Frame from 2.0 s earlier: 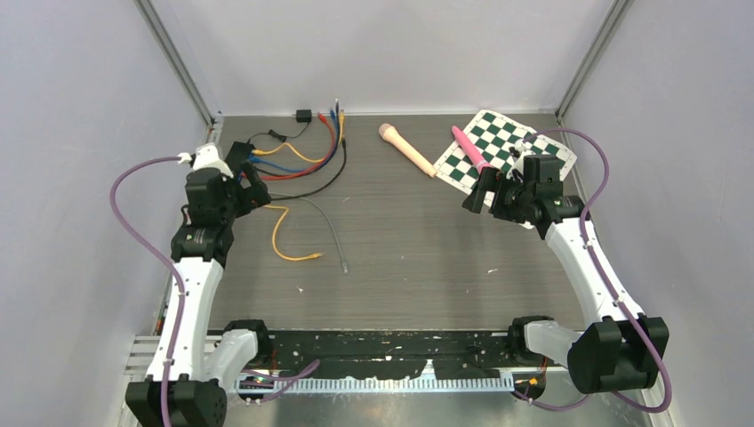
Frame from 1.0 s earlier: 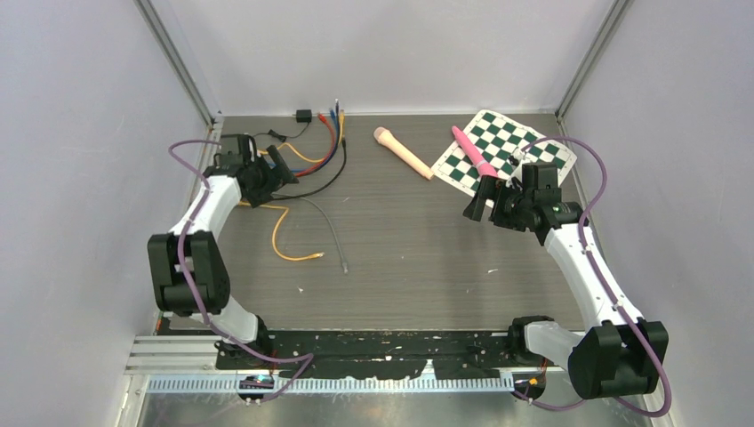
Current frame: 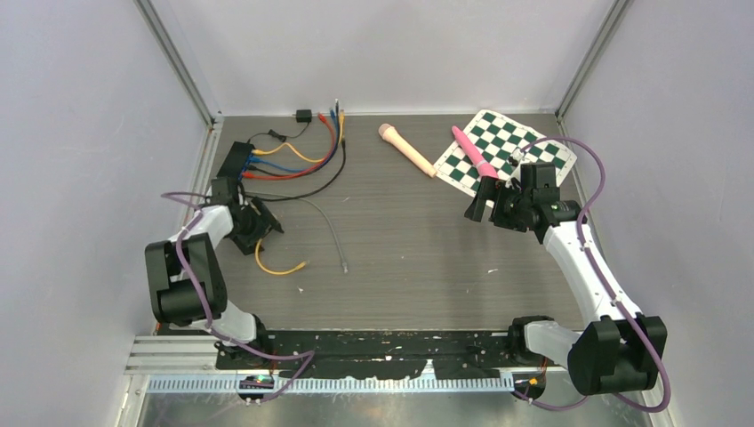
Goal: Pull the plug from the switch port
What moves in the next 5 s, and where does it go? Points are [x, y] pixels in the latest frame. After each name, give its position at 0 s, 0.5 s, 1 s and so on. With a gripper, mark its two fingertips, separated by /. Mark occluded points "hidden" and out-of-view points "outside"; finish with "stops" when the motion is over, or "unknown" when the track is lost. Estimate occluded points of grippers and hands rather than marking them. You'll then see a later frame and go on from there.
yellow ethernet cable: [263, 249] [253, 250] [243, 251] stops
black ethernet cable: [303, 190] [297, 199] [291, 209] [291, 209] [291, 209] [291, 209] [291, 209] [290, 214] [289, 226] [287, 233] [286, 239]
gray ethernet cable: [310, 211] [304, 219] [298, 226] [298, 226] [298, 226] [298, 226] [298, 226] [298, 226] [297, 229] [295, 234] [292, 239]
robot's left gripper: [262, 248]/[280, 231] [234, 261]/[251, 241] [246, 218]/[272, 201] [295, 194]/[316, 181] [298, 192]/[319, 178] [295, 203]/[315, 191] [299, 204]/[320, 192] [308, 212]/[325, 199] [309, 230]/[326, 216] [311, 237]/[327, 221] [311, 249]/[325, 231]
robot's right gripper: [467, 214]/[497, 222] [467, 215]/[496, 222] [467, 215]/[496, 222] [468, 214]/[498, 221] [469, 219]/[499, 227] [468, 221]/[498, 229] [467, 220]/[497, 228] [465, 221]/[494, 229] [462, 221]/[491, 230] [457, 225]/[484, 235] [461, 221]/[489, 230]

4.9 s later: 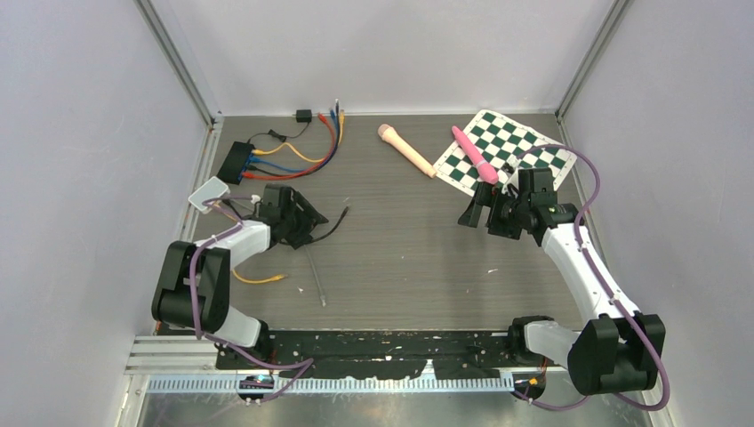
gray ethernet cable: [293, 237] [288, 246] [284, 252] stops
robot's left gripper: [311, 238]/[326, 222] [314, 254]/[330, 238] [292, 203]/[320, 184] [285, 187]/[305, 166] [292, 188]/[304, 165] [291, 185]/[297, 163] [291, 181]/[295, 172] [292, 185]/[292, 184] [285, 198]/[297, 183] [291, 181]/[297, 165] [294, 174]/[297, 170]

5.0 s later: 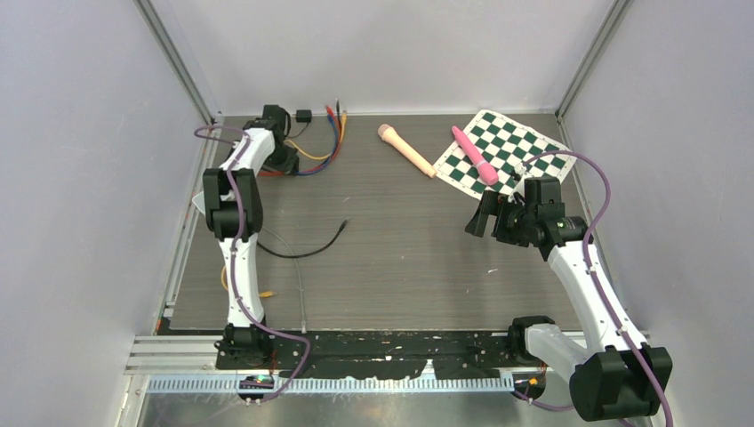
black network switch: [242, 157] [249, 161] [283, 184] [294, 198] [312, 204] stops
red ethernet cable: [309, 163] [313, 166] [351, 198] [369, 221] [389, 236] [384, 241] stops
blue ethernet cable: [311, 163] [317, 171] [351, 208] [366, 237] [376, 261] stops
yellow ethernet cable: [313, 150] [318, 153] [352, 185] [367, 212] [386, 228] stops
black ethernet cable: [311, 162] [315, 166] [351, 196] [369, 218] [388, 232] stops
black power adapter: [304, 116] [304, 116] [308, 115] [314, 119] [322, 129] stops
white network switch: [211, 197] [211, 197] [211, 197] [212, 197] [214, 198] [232, 202] stops
black ethernet cable: [286, 249] [286, 249] [286, 249] [286, 249] [290, 253] [300, 262] stops
gray ethernet cable: [284, 252] [284, 252] [284, 252] [284, 252] [284, 253] [300, 267] stops
robot's left gripper: [295, 174]/[297, 172] [300, 181]/[300, 180] [324, 209]/[325, 208] [333, 233]/[335, 232] [348, 250]/[353, 249] [339, 254]/[358, 253] [336, 265]/[356, 266] [351, 277]/[359, 278] [342, 293]/[353, 293] [337, 246]/[362, 251] [350, 263]/[369, 269]
robot's right gripper: [467, 229]/[497, 236] [467, 232]/[496, 239] [464, 231]/[493, 239] [462, 228]/[491, 237] [460, 228]/[487, 239] [441, 235]/[469, 243] [428, 233]/[456, 238] [425, 228]/[453, 234] [404, 221]/[432, 223] [401, 224]/[429, 226] [405, 230]/[433, 232]

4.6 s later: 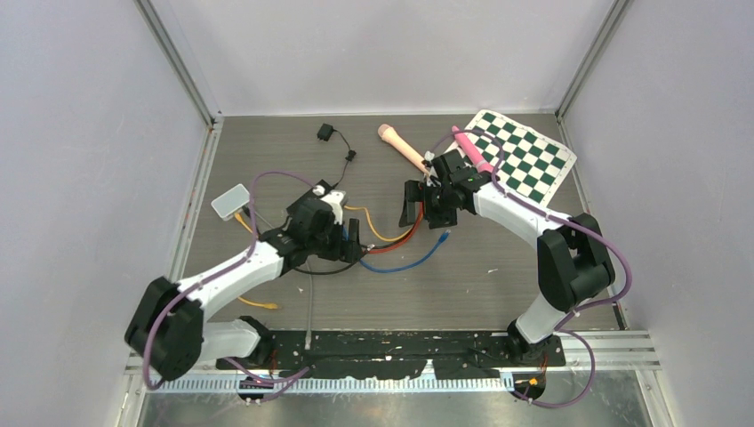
black network switch: [312, 201] [312, 201] [312, 201] [313, 201] [318, 203] [326, 207] [332, 211] stops
red ethernet cable: [384, 241] [384, 241] [384, 241] [384, 246] [388, 258] [393, 271] [394, 281] stops
blue ethernet cable: [376, 258] [376, 258] [376, 258] [379, 259] [387, 263] [393, 273] [396, 283] stops
yellow ethernet cable: [386, 230] [386, 230] [386, 230] [388, 234] [392, 244] [396, 257] [401, 268] stops
black ethernet cable: [386, 236] [386, 236] [386, 236] [386, 241] [390, 254] [396, 267] [399, 277] stops
yellow ethernet cable: [246, 268] [246, 268] [246, 268] [246, 268] [246, 268] [246, 268] [246, 268] [246, 268] [246, 268] [239, 269] [220, 272]
black ethernet cable: [300, 262] [300, 267] [299, 272] [296, 275] [295, 276] [294, 277] [293, 278] [293, 278] [293, 278] [288, 278] [277, 275]
gray ethernet cable: [300, 267] [300, 267] [300, 268] [300, 272] [299, 274] [299, 274] [299, 274] [299, 274] [299, 274] [292, 278] [282, 284]
robot's left gripper: [337, 248]/[362, 253] [351, 263]/[369, 269] [353, 283]/[361, 285] [331, 281]/[348, 278] [309, 273]/[336, 269] [306, 235]/[333, 228] [306, 233]/[331, 225] [305, 244]/[328, 237] [323, 272]/[344, 263] [297, 278]/[316, 265] [263, 282]/[280, 263]
robot's right gripper: [401, 225]/[429, 226] [405, 230]/[433, 232] [394, 214]/[417, 214] [395, 215]/[413, 213] [418, 248]/[435, 247] [417, 271]/[432, 272] [419, 256]/[444, 257] [378, 195]/[401, 195] [363, 187]/[384, 188] [370, 204]/[391, 205] [369, 199]/[390, 199]

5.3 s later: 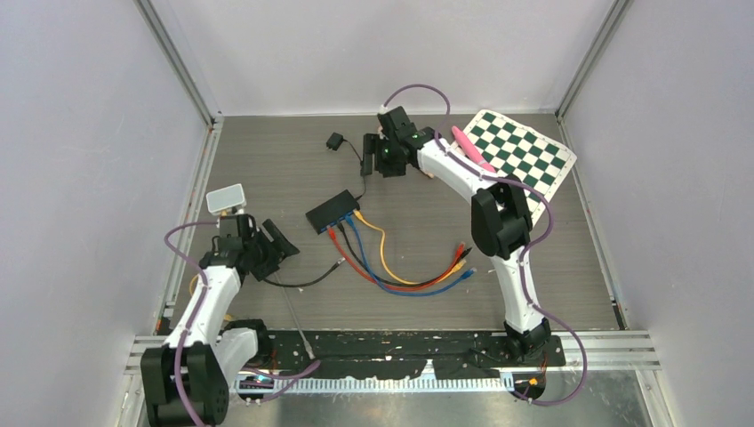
black network switch: [332, 211] [332, 211] [332, 211] [336, 222] [347, 231] [375, 235] [395, 236] stops
red ethernet cable: [394, 281] [394, 281] [394, 281] [393, 291] [394, 302] [399, 319] [403, 331] [404, 331] [403, 331] [394, 326] [377, 314]
blue ethernet cable: [396, 283] [396, 283] [396, 283] [395, 294] [396, 306] [403, 318] [407, 326] stops
yellow ethernet cable: [401, 268] [401, 268] [401, 268] [401, 280] [403, 293] [406, 305] [408, 313] stops
black ethernet cable: [399, 277] [399, 277] [399, 277] [398, 288] [398, 300] [403, 313] [406, 323] stops
black power adapter: [335, 142] [335, 142] [335, 142] [344, 162] [360, 184] [395, 205] [421, 218] stops
robot's left gripper: [278, 267]/[296, 250] [284, 255]/[303, 242] [284, 256]/[304, 244] [289, 262]/[309, 250] [306, 259]/[327, 250] [335, 253]/[355, 249] [359, 257]/[376, 253] [345, 254]/[364, 253] [345, 282]/[359, 284] [354, 279]/[355, 280] [338, 253]/[339, 253]
robot's right gripper: [362, 175]/[383, 176] [359, 169]/[376, 170] [360, 170]/[371, 170] [374, 188]/[376, 188] [403, 228]/[405, 228] [431, 251]/[433, 252] [455, 248]/[464, 254] [448, 230]/[466, 237] [446, 231]/[463, 237] [442, 232]/[459, 238] [420, 235]/[436, 237]

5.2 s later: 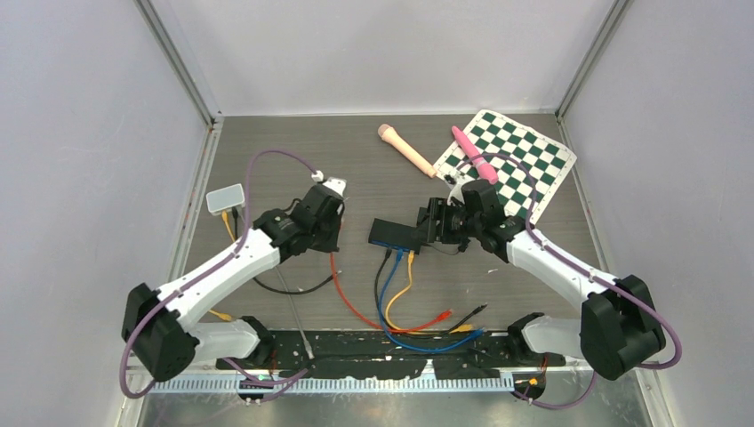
red ethernet cable: [366, 306] [361, 303] [355, 301] [351, 300] [365, 259] [386, 197] [362, 219] [335, 256] [326, 272] [326, 266] [322, 247]
blue ethernet cable: [405, 328] [405, 328] [405, 328] [405, 328] [407, 321] [409, 312] [407, 320] [404, 328] [402, 329] [391, 331] [373, 331]
robot's left gripper: [332, 240]/[333, 241] [317, 227]/[317, 227] [325, 229]/[326, 229] [323, 226]/[324, 226] [272, 219]/[307, 210] [265, 227]/[300, 216] [275, 230]/[309, 219] [251, 243]/[285, 227] [240, 250]/[275, 232] stops
robot's right gripper: [412, 236]/[427, 236] [374, 257]/[385, 246] [336, 284]/[349, 269] [322, 282]/[325, 278] [313, 267]/[314, 266] [371, 187]/[371, 186] [349, 207]/[349, 206] [310, 248]/[310, 248] [300, 257]/[300, 257] [294, 230]/[295, 230] [318, 229]/[319, 229]

